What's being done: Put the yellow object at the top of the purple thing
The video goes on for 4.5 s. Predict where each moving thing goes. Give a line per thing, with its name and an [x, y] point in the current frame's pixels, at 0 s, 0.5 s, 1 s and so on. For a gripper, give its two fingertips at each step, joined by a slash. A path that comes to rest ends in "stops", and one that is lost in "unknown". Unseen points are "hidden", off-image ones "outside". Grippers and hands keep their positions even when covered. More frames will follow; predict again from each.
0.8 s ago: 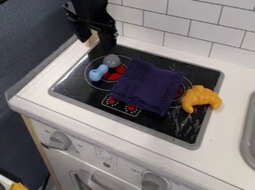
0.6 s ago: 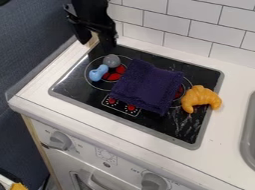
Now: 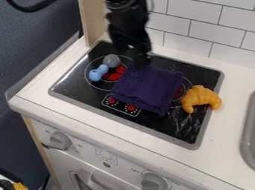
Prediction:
yellow toy croissant: [201, 98] [201, 98] [201, 98] [200, 98] [200, 95] [204, 88] [187, 79] [161, 76] [151, 78] [142, 80]
black robot gripper: [121, 54]/[141, 69] [174, 68]/[183, 85] [191, 84]/[197, 105] [196, 90]/[199, 113] [198, 90]/[200, 109] [203, 83]/[203, 101] [184, 75]/[185, 92] [158, 69]/[159, 86] [149, 68]/[151, 85] [139, 67]/[142, 84]

